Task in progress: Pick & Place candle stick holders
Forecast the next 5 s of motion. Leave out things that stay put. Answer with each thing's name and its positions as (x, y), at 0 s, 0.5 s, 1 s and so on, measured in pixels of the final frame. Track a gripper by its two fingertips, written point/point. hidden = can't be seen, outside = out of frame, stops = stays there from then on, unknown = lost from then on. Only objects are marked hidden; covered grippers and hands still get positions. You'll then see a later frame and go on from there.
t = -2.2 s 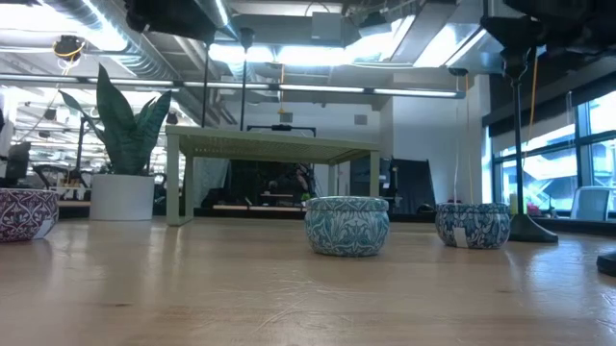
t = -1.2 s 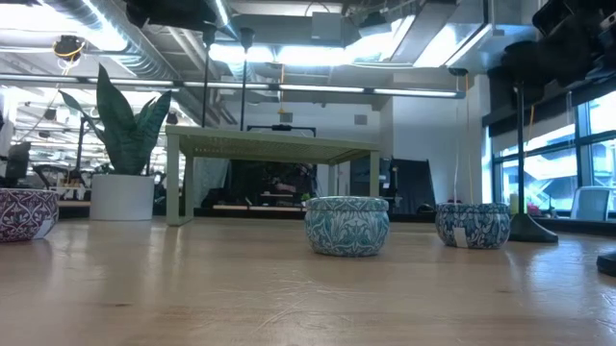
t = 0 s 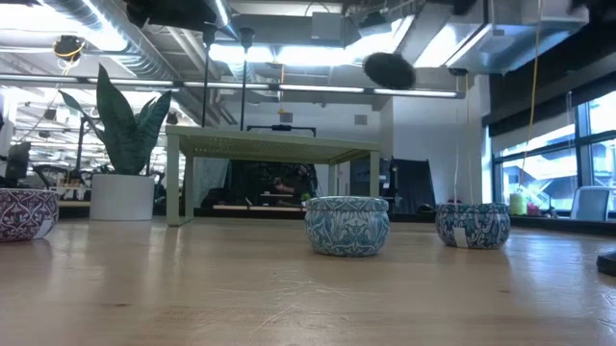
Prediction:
black candlestick holder: (399, 50) (341, 46) (305, 66) (293, 82) (291, 87) stops
robot's right gripper: outside outside (299, 8)/(302, 15) (282, 38)/(287, 44) (282, 47)/(286, 53) (279, 51)/(283, 57) (278, 53)/(283, 59) (276, 52)/(284, 61) (272, 45)/(282, 58) outside/(287, 12) outside

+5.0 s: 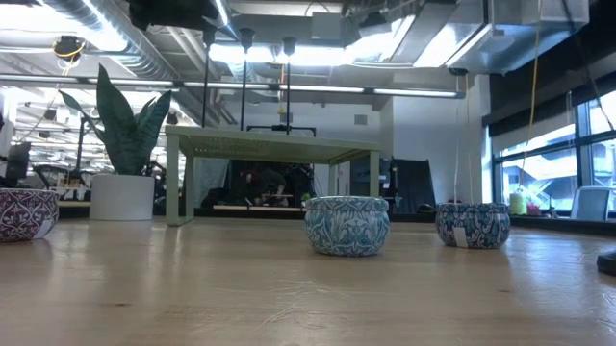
black candlestick holder: (607, 263) (607, 263) (607, 263) (607, 263) (607, 263) (607, 262) (600, 196) (528, 123) (414, 72) (344, 51) (338, 73)
robot's right gripper: outside outside outside/(550, 6) outside/(596, 37) outside outside outside outside outside outside (332, 32)/(340, 38)

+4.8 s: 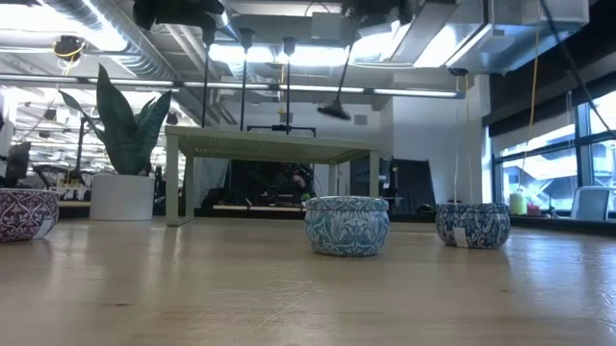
black candlestick holder: (341, 64) (335, 86) (336, 89) (336, 89) (327, 92) stops
robot's left gripper: (215, 23)/(223, 12) (215, 23)/(222, 13) (215, 23)/(222, 13) (216, 23)/(222, 13) (216, 23)/(222, 13) (215, 23)/(222, 13) (212, 21)/(206, 2) (144, 32)/(123, 10) (87, 85)/(67, 68) (64, 108)/(42, 88) (71, 111)/(51, 94)
robot's right gripper: (342, 7)/(349, 14) (326, 50)/(333, 56) (326, 54)/(333, 60) (326, 54)/(334, 60) (325, 53)/(335, 61) (330, 31)/(340, 41) outside/(363, 9) (413, 9)/(403, 39) (398, 33)/(386, 63) outside/(341, 25) outside/(331, 14)

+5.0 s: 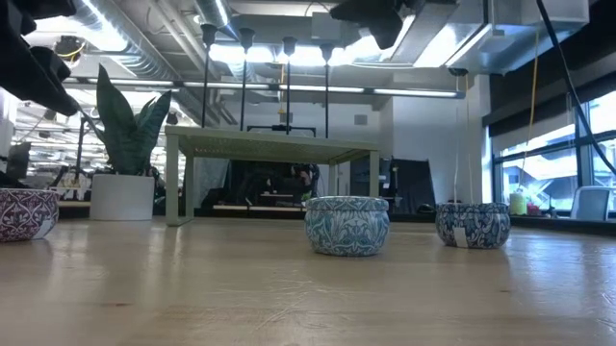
maroon patterned candle tin: (23, 215) (23, 215) (23, 215) (23, 215) (21, 216) (32, 213) (127, 133) (188, 91) (203, 99) (198, 114) (196, 117)
robot's left gripper: (71, 111)/(51, 94) (61, 125)/(42, 103) (28, 162)/outside (31, 186)/outside (33, 210)/outside (41, 223)/outside (130, 159)/(107, 143) (196, 96)/(194, 87) (202, 107)/(210, 104) (191, 123)/(200, 124) (193, 123)/(201, 124)
robot's right gripper: outside/(331, 14) outside/(321, 24) outside/(317, 33) stops

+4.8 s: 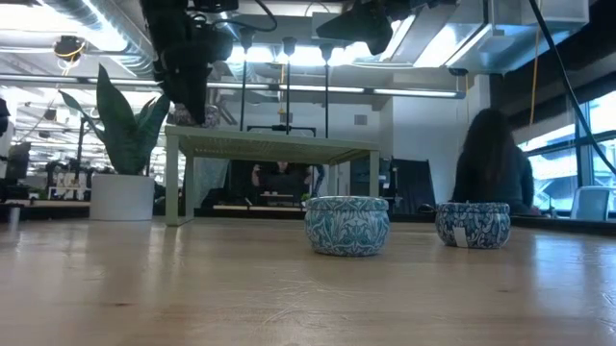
robot's left gripper: (193, 123)/(201, 123) (195, 121)/(202, 124) (198, 114)/(202, 120) (197, 115)/(200, 119) (198, 111)/(201, 120) (207, 99)/(208, 106) (211, 46)/(202, 33) (165, 41)/(161, 30) (143, 66)/(140, 56) stops
robot's right gripper: outside/(318, 33) outside/(318, 33) outside/(318, 33) outside/(318, 33) outside/(318, 33) outside/(318, 33) (329, 13)/(324, 45) (333, 4)/(321, 45) (326, 40)/(309, 75) (322, 44)/(310, 82) (330, 103)/(312, 134)

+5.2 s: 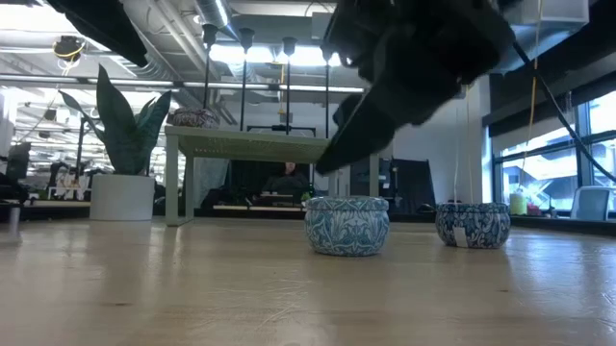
teal patterned candle tin: (347, 226) (347, 226) (349, 226) (352, 226) (355, 226) (344, 215) (331, 203) (291, 141) (254, 95) (248, 110) (249, 115)
robot's right gripper: (337, 145)/(317, 169) (336, 178)/(319, 196) (333, 180)/(316, 191) (331, 188)/(316, 194) (349, 202)/(332, 207) (353, 219)/(333, 220) (338, 211)/(322, 212) (275, 137)/(279, 147) (231, 64)/(250, 76) (233, 96)/(251, 103) (231, 101)/(250, 110)

